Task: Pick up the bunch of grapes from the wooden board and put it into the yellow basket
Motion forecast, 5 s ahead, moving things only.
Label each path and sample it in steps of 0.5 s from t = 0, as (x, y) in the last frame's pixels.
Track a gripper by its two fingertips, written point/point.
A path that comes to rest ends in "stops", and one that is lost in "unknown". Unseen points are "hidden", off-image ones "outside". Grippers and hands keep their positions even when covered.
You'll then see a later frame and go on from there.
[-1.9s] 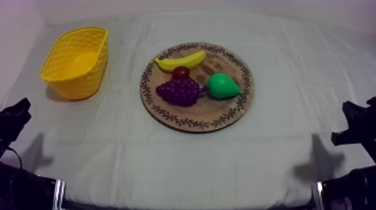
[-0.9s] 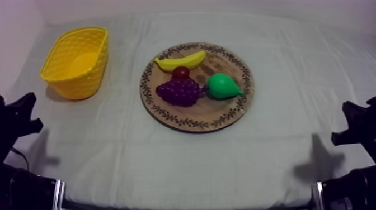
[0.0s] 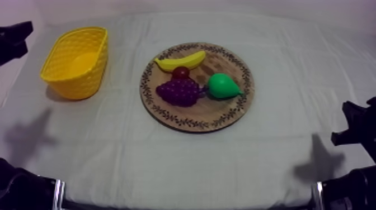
robot's left gripper: (32, 35)/(32, 35) (74, 3)/(74, 3) (133, 1)/(133, 1) (171, 12)/(171, 12) (167, 20)/(167, 20) (158, 37)/(158, 37) (160, 59)/(160, 60) (156, 48)/(161, 89) (162, 60)/(167, 99) (176, 76)/(182, 111) (180, 79)/(187, 113)

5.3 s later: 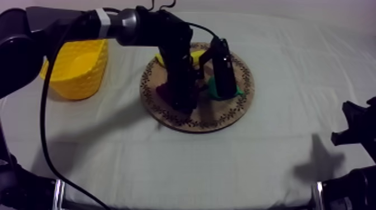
purple grape bunch: (180, 92) (179, 94) (179, 95) (162, 82) (141, 65) (84, 67) (82, 67) (80, 66) (80, 65) (85, 65) (86, 64)
robot's left gripper: (180, 80)/(188, 113) (181, 83)/(188, 110) (180, 85)/(187, 108) (177, 77)/(188, 103) (136, 58)/(153, 79) (79, 63)/(99, 74) (62, 38)/(83, 43) (64, 53)/(84, 57) (75, 66)/(94, 69) (66, 58)/(94, 63) (55, 59)/(82, 62)

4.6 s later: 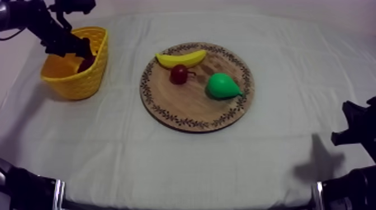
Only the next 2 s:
robot's left gripper: (64, 58)/(93, 61) (52, 63)/(78, 65) (42, 100)/(57, 103) (47, 120)/(54, 121) (40, 110)/(40, 110)

